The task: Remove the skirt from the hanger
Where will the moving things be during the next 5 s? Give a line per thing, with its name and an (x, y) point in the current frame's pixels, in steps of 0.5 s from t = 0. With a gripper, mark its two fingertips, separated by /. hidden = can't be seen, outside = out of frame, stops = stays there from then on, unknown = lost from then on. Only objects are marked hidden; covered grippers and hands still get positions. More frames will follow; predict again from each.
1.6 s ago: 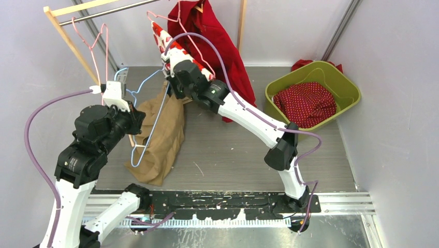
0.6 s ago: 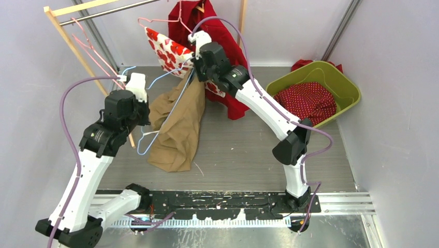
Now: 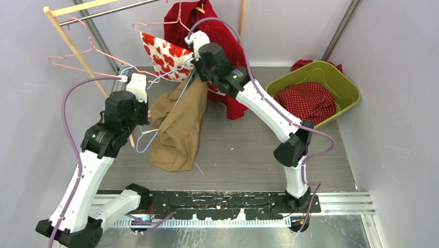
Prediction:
tan skirt: (178, 125) (183, 120) (188, 115) (187, 119) (180, 125) (198, 116) (238, 95) (279, 73) (295, 73) (309, 74) (307, 102)
blue wire hanger: (158, 101) (162, 97) (165, 93) (159, 82) (153, 61) (152, 55) (153, 66) (155, 77) (155, 78) (155, 79) (158, 85)
robot's left gripper: (146, 109)/(146, 109) (147, 110)/(148, 110) (150, 108)/(150, 108) (144, 106)/(145, 106) (140, 76)/(140, 76) (141, 57)/(142, 57) (145, 78)/(145, 78) (140, 95)/(140, 95) (139, 94)/(140, 94) (141, 93)/(142, 93) (145, 100)/(145, 100)
robot's right gripper: (202, 67)/(202, 67) (206, 56)/(207, 56) (209, 54)/(210, 54) (212, 58)/(212, 58) (180, 92)/(180, 92) (179, 96)/(180, 96) (195, 65)/(195, 65) outside outside (322, 33)/(323, 34) (340, 66)/(340, 66)

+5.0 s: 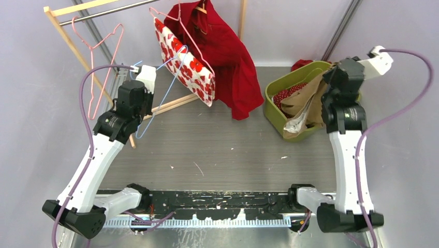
tan skirt: (307, 103) (303, 103) stops
blue wire hanger: (158, 85) (156, 78) (154, 72) (151, 68) (142, 67) (134, 54) (127, 45) (123, 37) stops
robot's left gripper: (145, 100)/(145, 100) (139, 94)/(140, 94) (136, 84)/(137, 85) (141, 83)/(141, 83) (130, 78)/(131, 78) (123, 72)/(123, 72) (121, 61)/(122, 61) (115, 54)/(116, 54) (115, 50)/(116, 50) stops
robot's right gripper: (338, 67)/(338, 67) (315, 82)/(315, 83) (298, 91)/(309, 102) (291, 47)/(313, 54) (267, 33)/(288, 36) (267, 30)/(287, 34) (273, 31)/(292, 36) (273, 32)/(292, 37) (272, 34)/(291, 39) stops

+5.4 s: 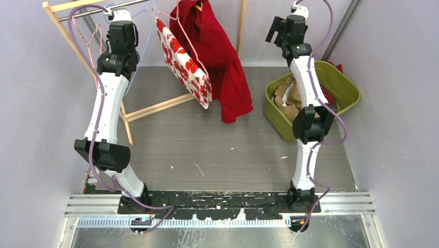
blue wire hanger: (130, 41) (119, 51) (117, 59) (118, 121) (118, 172) (117, 178) stops
white skirt with red flowers: (184, 64) (184, 64) (184, 64) (184, 64) (184, 64) (184, 64) (184, 64) (184, 64) (184, 64) (182, 64) (173, 60)
robot's left gripper: (118, 52)/(124, 52) (103, 52)/(119, 49) (108, 58)/(127, 56) (111, 60)/(129, 57) (136, 85)/(145, 84) (146, 97)/(155, 97) (163, 66)/(170, 65) (187, 51)/(194, 50) (182, 39)/(194, 35) (176, 36)/(185, 35) (166, 37)/(171, 36)
robot's right gripper: (270, 35)/(288, 40) (263, 39)/(281, 43) (261, 40)/(280, 43) (262, 45)/(281, 47) (265, 45)/(284, 47) (268, 45)/(287, 46) (267, 45)/(286, 46) (267, 45)/(286, 46) (270, 45)/(289, 46) stops

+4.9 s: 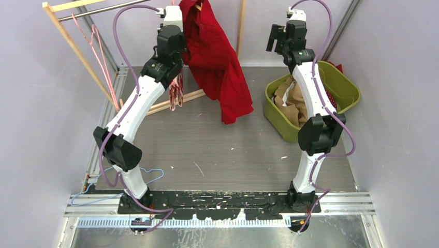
white skirt with red flowers: (175, 63) (169, 51) (169, 56) (170, 63) (170, 76) (166, 84) (162, 86) (163, 84) (167, 79) (176, 83) (213, 79)
pink wire hanger: (175, 41) (169, 34) (166, 38) (163, 43) (161, 53) (160, 59) (158, 60) (157, 60) (157, 59) (161, 63) (161, 66)
red garment: (215, 60) (207, 60) (206, 60) (207, 60) (206, 59) (204, 54) (207, 46) (205, 49) (205, 51) (208, 56) (210, 60)
robot's left gripper: (170, 37)/(174, 37) (168, 35)/(168, 35) (166, 31)/(167, 31) (165, 35)/(165, 35) (165, 65)/(165, 65) (165, 63)/(165, 63) (162, 64)/(162, 64) (160, 65)/(161, 65) (159, 65)/(160, 65) (157, 67)/(158, 67) (156, 69)/(157, 69)
robot's right gripper: (271, 44)/(289, 46) (271, 46)/(289, 48) (270, 48)/(288, 50) (270, 47)/(288, 50) (233, 61)/(252, 56) (184, 103)/(199, 86) (163, 127)/(175, 111) (154, 123)/(167, 107) (165, 111)/(165, 111) (195, 96)/(195, 96) (258, 44)/(259, 44)

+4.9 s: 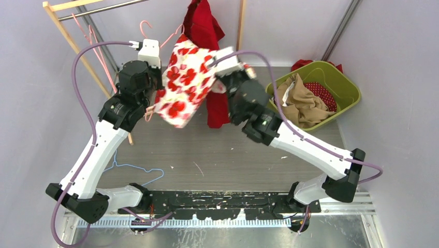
white skirt with red flowers: (189, 79) (325, 75) (297, 89) (299, 99) (296, 105) (299, 101) (301, 100) stops
pink wire hanger: (161, 66) (160, 65) (160, 65) (163, 63) (167, 59) (166, 55) (162, 55) (153, 55) (146, 58) (150, 51) (144, 40)
robot's left gripper: (157, 70)/(157, 70) (154, 68)/(155, 68) (154, 68)/(155, 68) (160, 66)/(160, 66) (162, 64)/(163, 64) (161, 56)/(162, 56) (156, 58)/(156, 58) (148, 58)/(149, 58) (145, 63)/(146, 63) (152, 60)/(153, 60) (142, 46)/(142, 46)
robot's right gripper: (238, 57)/(239, 56) (347, 15)/(347, 16) (325, 39)/(326, 39) (344, 72)/(345, 72) (295, 101)/(295, 102) (304, 99)/(304, 99) (312, 86)/(325, 96) (292, 39)/(314, 49) (283, 38)/(306, 45) (281, 39)/(303, 46) (279, 41)/(301, 47)

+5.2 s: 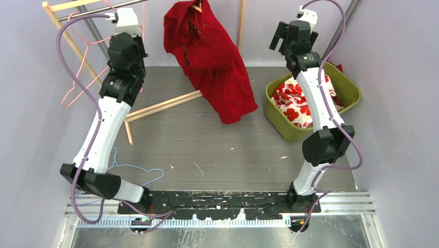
pink wire hanger: (136, 36) (137, 30) (139, 32) (136, 34) (134, 36) (132, 37) (134, 38) (143, 41) (145, 43) stops
red garment: (211, 59) (209, 58) (210, 58) (210, 58) (211, 58) (211, 58) (213, 58) (213, 59) (210, 57) (206, 54) (203, 52)
robot's left gripper: (132, 38)/(133, 38) (138, 36)/(139, 36) (140, 41)/(140, 41) (138, 51)/(151, 50) (122, 51)/(149, 50) (136, 57)/(162, 59) (179, 45)/(201, 51) (199, 30)/(221, 32) (193, 23)/(217, 27) (197, 32)/(215, 34) (203, 36)/(205, 36)
robot's right gripper: (277, 42)/(298, 48) (278, 42)/(298, 49) (279, 42)/(300, 49) (279, 42)/(299, 49) (273, 44)/(293, 51) (256, 49)/(276, 52) (248, 49)/(269, 51) (238, 58)/(258, 60) (229, 65)/(249, 64) (233, 64)/(254, 62) (235, 67)/(256, 65)

